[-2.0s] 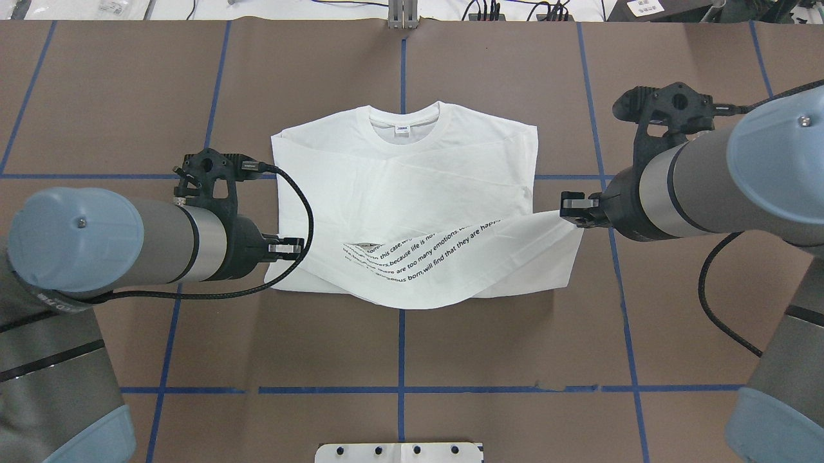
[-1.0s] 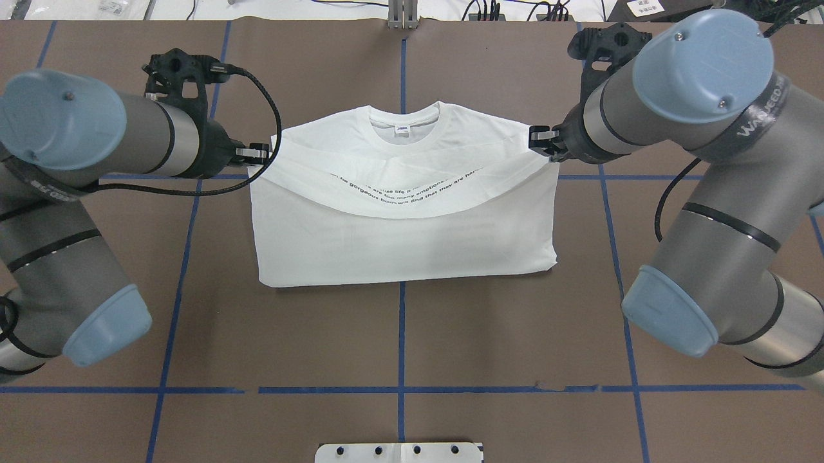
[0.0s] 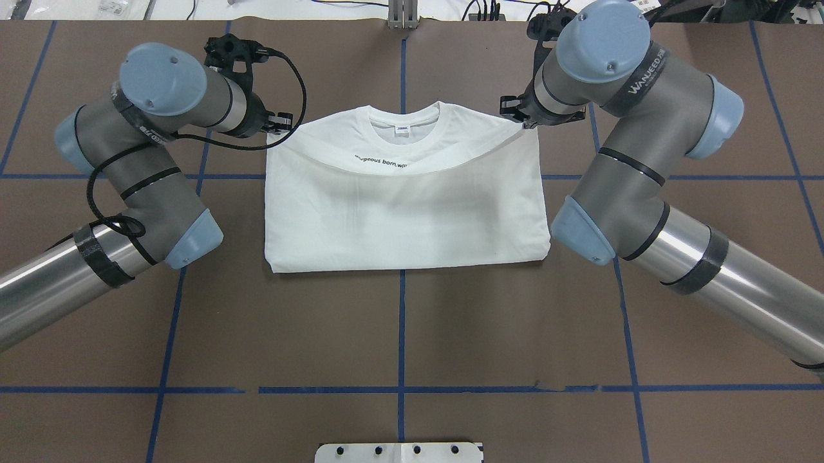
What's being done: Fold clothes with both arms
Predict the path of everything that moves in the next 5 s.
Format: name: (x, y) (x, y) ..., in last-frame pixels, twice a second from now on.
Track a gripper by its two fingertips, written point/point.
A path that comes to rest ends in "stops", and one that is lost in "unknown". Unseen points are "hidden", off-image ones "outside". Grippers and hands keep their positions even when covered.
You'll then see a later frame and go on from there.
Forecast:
white T-shirt: (406, 193) (406, 193) (406, 193) (406, 193) (406, 193) (406, 193) (406, 193) (406, 193) (405, 193) (377, 195) (356, 189)
robot's left gripper: (277, 129)/(278, 129) (278, 133)/(280, 133) (279, 133)/(280, 134) (271, 131)/(283, 133) (247, 143)/(291, 154) (255, 225)/(294, 233) (264, 247)/(296, 251) (269, 253)/(296, 256) (284, 256)/(284, 256) (232, 223)/(232, 223) (183, 122)/(183, 122)
robot's right gripper: (529, 124)/(530, 124) (532, 121)/(533, 121) (537, 117)/(538, 117) (530, 116)/(549, 116) (517, 113)/(564, 113) (516, 112)/(565, 113) (516, 111)/(565, 112) (516, 112)/(565, 113) (516, 112)/(565, 113) (516, 112)/(565, 113) (510, 114)/(559, 116)

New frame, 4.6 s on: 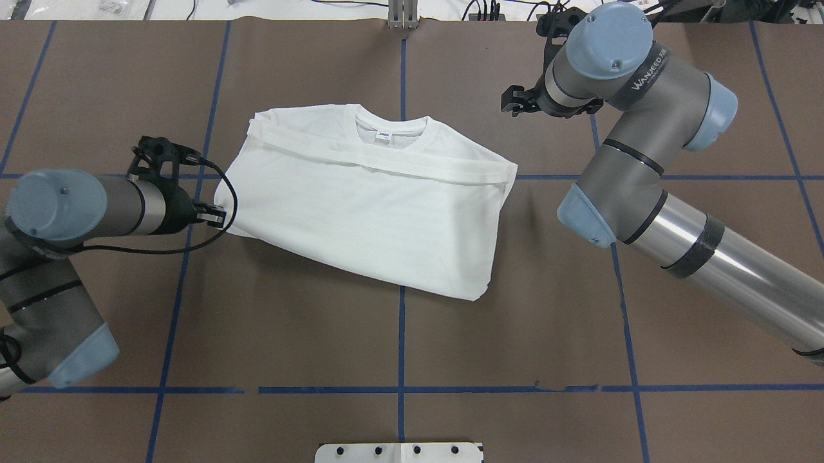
white T-shirt: (373, 195) (354, 188) (334, 181) (314, 173) (312, 172) (312, 172) (312, 172) (312, 173) (314, 174) (335, 195) (356, 215)
robot's left gripper: (221, 210)/(221, 210) (185, 114)/(186, 114) (204, 93)/(205, 93) (188, 87)/(218, 98) (176, 90)/(216, 105) (175, 90)/(215, 105) (172, 93)/(212, 108) (169, 96)/(208, 111) stops
robot's right gripper: (516, 112)/(565, 113) (508, 116)/(557, 117) (471, 131)/(519, 134) (403, 138)/(449, 145) (388, 153)/(424, 159) (399, 172)/(428, 176) (407, 177)/(428, 179) (409, 179)/(427, 181) (423, 182)/(424, 182) (452, 220)/(453, 220) (456, 281)/(456, 281)

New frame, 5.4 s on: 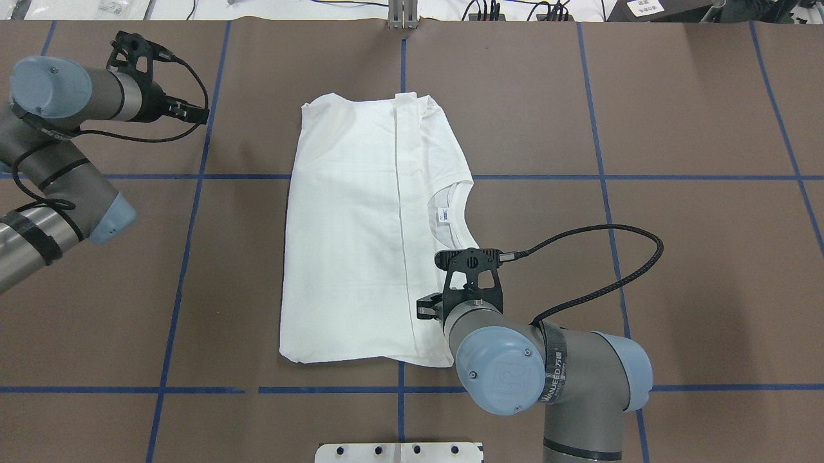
robot's left gripper: (168, 99)/(208, 114) (170, 101)/(210, 116) (170, 101)/(209, 116) (170, 101)/(209, 116) (170, 101)/(209, 116) (170, 101)/(209, 117) (171, 102)/(211, 117) (172, 102)/(211, 117) (177, 117)/(216, 128) (195, 201)/(233, 203) (243, 295)/(278, 290)
robot's right gripper: (449, 292)/(452, 292) (424, 248)/(461, 247) (385, 213)/(433, 211) (392, 217)/(437, 213) (401, 220)/(445, 214) (422, 212)/(466, 204) (495, 210)/(539, 196) (488, 211)/(535, 198) (443, 234)/(492, 229) (456, 260)/(504, 263) (455, 264)/(502, 268)

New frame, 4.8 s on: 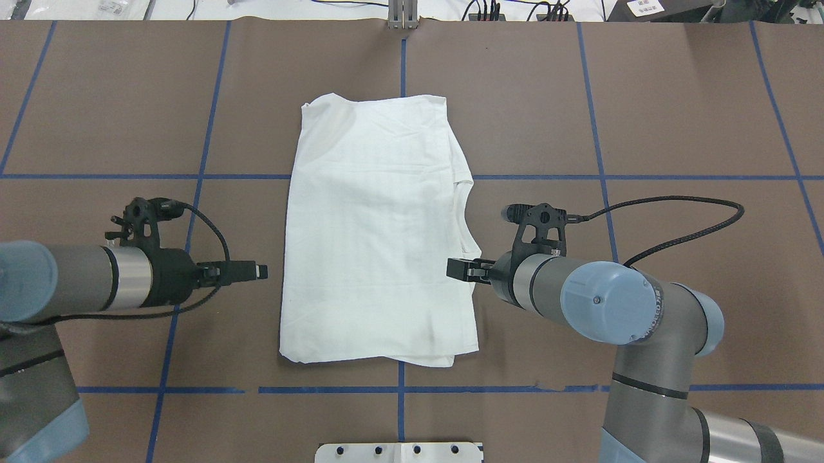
robot's left gripper: (227, 272)/(265, 269) (264, 317)/(290, 312) (274, 338)/(300, 333) (285, 345)/(311, 341) (283, 345)/(309, 342) (288, 345)/(309, 341) (303, 342)/(304, 342) stops
robot's right gripper: (455, 264)/(502, 268) (454, 265)/(502, 269) (455, 266)/(502, 269) (454, 267)/(502, 270) (455, 266)/(502, 270) (455, 266)/(502, 270) (448, 278)/(494, 289) (434, 310)/(479, 332) (431, 330)/(474, 356) (422, 334)/(465, 361) (422, 335)/(464, 361)

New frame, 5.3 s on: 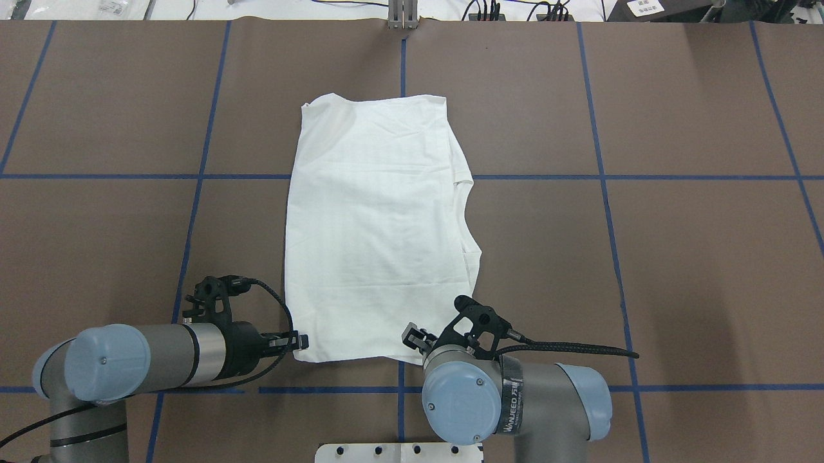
white T-shirt: (379, 233) (379, 233) (379, 233) (379, 233) (377, 251) (375, 272) (370, 293) (367, 283) (364, 271) (362, 263) (362, 262)
robot's left gripper: (306, 340)/(308, 340) (306, 341)/(307, 340) (306, 340)/(307, 340) (307, 340)/(308, 340) (309, 340)/(310, 340) (315, 352)/(317, 352) (298, 376)/(300, 376) (286, 320)/(287, 320) (280, 249)/(281, 249) (280, 228)/(281, 228) (280, 227)/(281, 227)
robot's right gripper: (423, 335)/(463, 361) (423, 337)/(460, 360) (419, 338)/(445, 356) (417, 332)/(440, 348) (429, 332)/(433, 335) (445, 331)/(449, 334) (470, 352)/(475, 355) (432, 292)/(437, 294) (409, 220)/(413, 221) (390, 195)/(393, 197) (394, 195)/(398, 196)

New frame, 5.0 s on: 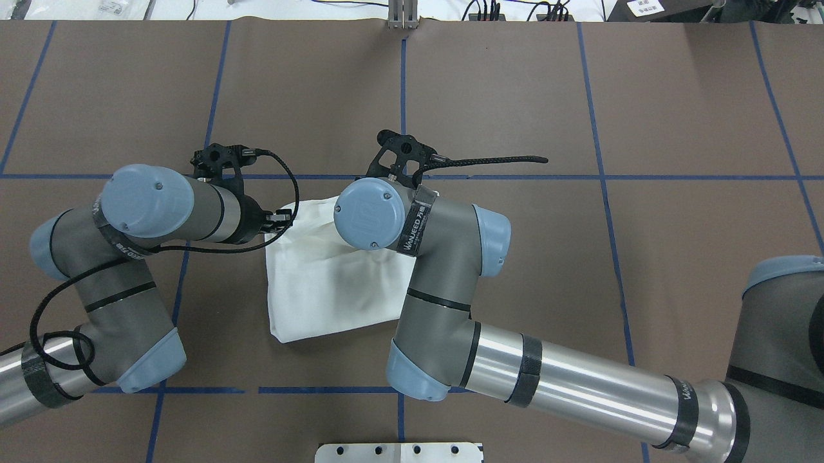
white T-shirt: (362, 262) (362, 262) (362, 260) (362, 260) (362, 260) (361, 257) (360, 256) (360, 256) (357, 252) (341, 239) (339, 237)
robot's left gripper: (280, 227)/(281, 227) (278, 232)/(279, 232) (270, 230)/(286, 229) (212, 177)/(257, 186) (192, 165)/(237, 178) (192, 164)/(236, 177) (210, 184)/(256, 191) (255, 237)/(301, 243) (256, 226)/(301, 229) (213, 164)/(259, 168) (197, 129)/(245, 137)
robot's right gripper: (394, 195)/(398, 196) (396, 196)/(401, 198) (385, 191)/(408, 200) (359, 195)/(405, 210) (362, 222)/(407, 229) (386, 175)/(429, 180) (406, 124)/(451, 127) (410, 122)/(456, 125) (410, 121)/(456, 124) (412, 120)/(458, 123) (421, 115)/(469, 119)

